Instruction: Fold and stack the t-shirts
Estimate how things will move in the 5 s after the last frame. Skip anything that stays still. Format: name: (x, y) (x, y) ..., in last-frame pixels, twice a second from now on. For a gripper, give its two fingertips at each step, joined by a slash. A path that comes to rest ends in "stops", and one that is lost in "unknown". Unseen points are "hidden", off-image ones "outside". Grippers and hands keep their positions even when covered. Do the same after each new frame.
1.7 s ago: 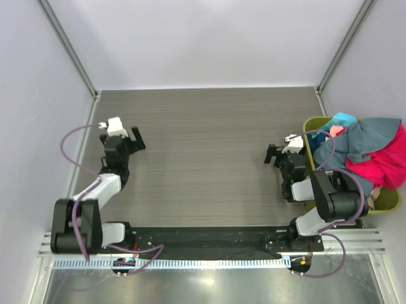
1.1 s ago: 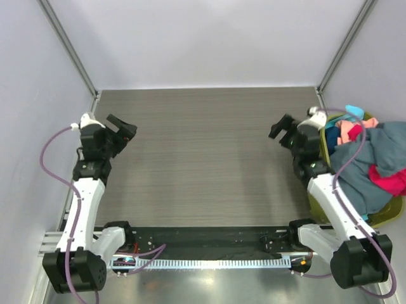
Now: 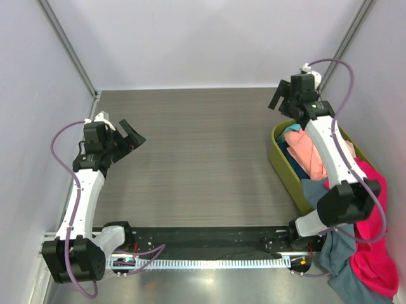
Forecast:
grey-blue t-shirt: (343, 247) (346, 248) (346, 245) (344, 238) (343, 234) (343, 234) (343, 234) (343, 234) (343, 234) (343, 209) (345, 152)
red t-shirt: (371, 231) (374, 229) (376, 228) (376, 229) (376, 229) (376, 229) (376, 229) (376, 229) (376, 229) (376, 224) (374, 172)
olive green bin: (322, 167) (330, 162) (336, 161) stops
robot's left gripper: (128, 150)/(144, 138) (129, 152)/(144, 141) (130, 153)/(145, 142) (145, 154)/(161, 146) (159, 158)/(176, 154) (165, 163)/(182, 160) (163, 162)/(180, 159) (161, 163)/(179, 160) (166, 167)/(183, 164) (163, 165)/(181, 162) (161, 164)/(179, 161)
robot's right gripper: (274, 105)/(295, 113) (281, 126)/(282, 126) (299, 114)/(318, 124) (346, 124)/(365, 145) (337, 169)/(349, 185) (344, 174)/(352, 186) (339, 170)/(339, 170) (349, 102)/(370, 125) (335, 175)/(350, 195) (357, 162)/(358, 163) (404, 52)/(405, 53)

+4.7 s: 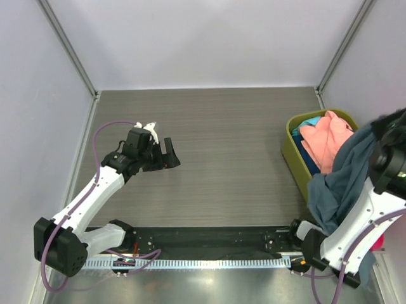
grey-blue t-shirt: (344, 187) (346, 121) (310, 133) (304, 143) (304, 143) (304, 143) (304, 143) (303, 139) (279, 73) (230, 119) (198, 149)
red t-shirt: (376, 219) (373, 131) (343, 155) (344, 164) (345, 163) (346, 161) (348, 158) (347, 158) (318, 158) (327, 163) (335, 166)
robot's left gripper: (162, 165)/(180, 162) (159, 164)/(177, 161) (156, 163)/(174, 160) (157, 164)/(175, 161) (159, 165)/(177, 162) (159, 165)/(178, 162) (159, 165)/(178, 162) (159, 165)/(178, 162) (159, 164)/(178, 161) (149, 160)/(169, 156) (150, 161)/(170, 156)
robot's right gripper: (385, 116)/(386, 117) outside (360, 78)/(361, 79) (341, 117)/(357, 138) (293, 138)/(314, 153) (269, 156)/(292, 164) (286, 156)/(303, 159) (294, 153)/(294, 153) outside (226, 109)/(243, 116) (241, 130)/(262, 135)

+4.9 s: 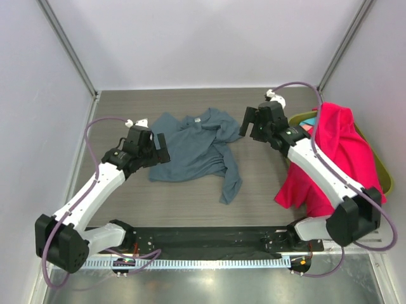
grey-blue t-shirt: (198, 149) (198, 149) (198, 149) (198, 149) (198, 149) (198, 149) (187, 127) (200, 137) (212, 147) stops
red t-shirt: (334, 166) (336, 169) (339, 172) stops
olive green bin: (337, 162) (343, 163) stops
robot's left gripper: (150, 161)/(169, 156) (155, 160)/(174, 154) (153, 153)/(172, 147) (137, 147)/(151, 136) (144, 146)/(152, 139) (149, 141)/(149, 141) (121, 112)/(121, 112) (123, 125)/(123, 125) (136, 158)/(150, 151) (130, 166)/(145, 160) (130, 166)/(145, 160)
robot's right gripper: (241, 129)/(263, 134) (271, 124)/(290, 133) (261, 116)/(280, 124) (202, 112)/(220, 113) (185, 114)/(202, 113) (182, 123)/(186, 123) (210, 84)/(210, 84) (236, 104)/(236, 104) (239, 130)/(257, 133) (201, 146)/(217, 144) (209, 153)/(210, 152)

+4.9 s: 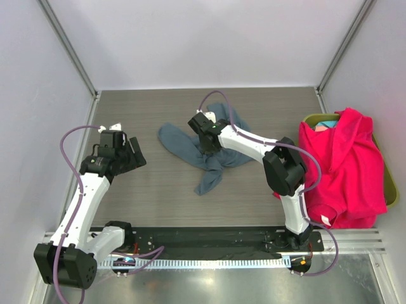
grey-blue t-shirt: (212, 147) (212, 147) (212, 147) (212, 146) (212, 143) (214, 142) (218, 145) (219, 146) (214, 144) (183, 132) (193, 159)
robot's left gripper: (130, 166)/(145, 160) (130, 166)/(145, 160) (130, 166)/(144, 160) (130, 166)/(144, 160) (130, 166)/(144, 160) (141, 147)/(154, 139) (156, 139)/(167, 130) (163, 127)/(172, 119) (163, 123)/(163, 123) (99, 87)/(99, 87) (70, 89)/(70, 89)
robot's right gripper: (207, 153)/(211, 152) (210, 144)/(210, 144) (206, 139)/(215, 138) (205, 151)/(216, 149) (210, 143)/(210, 143) (248, 117)/(248, 117) (261, 152)/(262, 152) (261, 152)/(261, 152) (263, 147)/(263, 147) (285, 123)/(285, 123) (318, 95)/(318, 95)

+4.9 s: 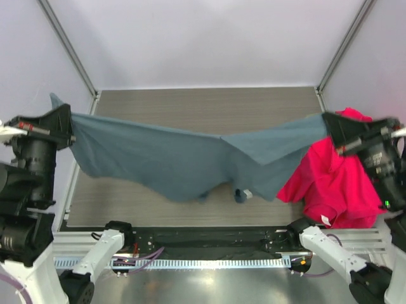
grey-blue t-shirt: (193, 157) (188, 168) (185, 174) (185, 175) (185, 175) (185, 175) (185, 174) (185, 174) (185, 174) (198, 158) (200, 150)
robot's left gripper: (68, 99)/(68, 99) (116, 96)/(126, 89) (120, 137)/(133, 130) (126, 170)/(140, 164) (131, 168)/(145, 163) (133, 168)/(146, 163) (130, 167)/(144, 161) (124, 153)/(138, 146) (129, 143)/(140, 137) (145, 118)/(156, 112) (138, 103)/(151, 95)
robot's right gripper: (321, 108)/(321, 108) (247, 69)/(268, 76) (240, 108)/(260, 114) (208, 104)/(223, 109) (198, 105)/(212, 109) (194, 106)/(207, 110) (181, 91)/(187, 97) (212, 117)/(227, 120) (222, 127)/(238, 129) (240, 105)/(254, 111) (237, 102)/(253, 109)

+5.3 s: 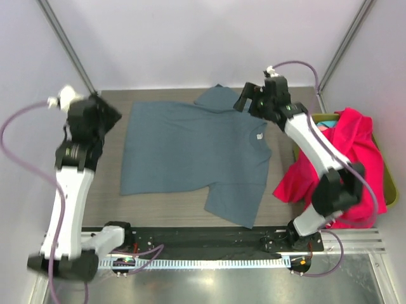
grey-blue t-shirt: (200, 150) (200, 150) (200, 150) (200, 150) (200, 150) (200, 150) (200, 150) (200, 149) (199, 142) (200, 133) (199, 129)
robot's left gripper: (104, 122)/(116, 110) (123, 197)/(132, 184) (123, 202)/(129, 189) (123, 200)/(129, 188) (127, 187)/(127, 187) (129, 185)/(129, 185) (127, 185)/(127, 185) (127, 185)/(127, 185) (127, 166)/(127, 166) (128, 145)/(128, 145) (127, 137)/(127, 137)
robot's right gripper: (236, 108)/(255, 113) (237, 176)/(256, 181) (238, 178)/(257, 182) (240, 183)/(259, 187) (245, 190)/(265, 197) (241, 223)/(260, 224) (250, 225)/(251, 225) (248, 212)/(248, 212) (252, 166)/(252, 166) (258, 131)/(258, 131) (254, 113)/(254, 113)

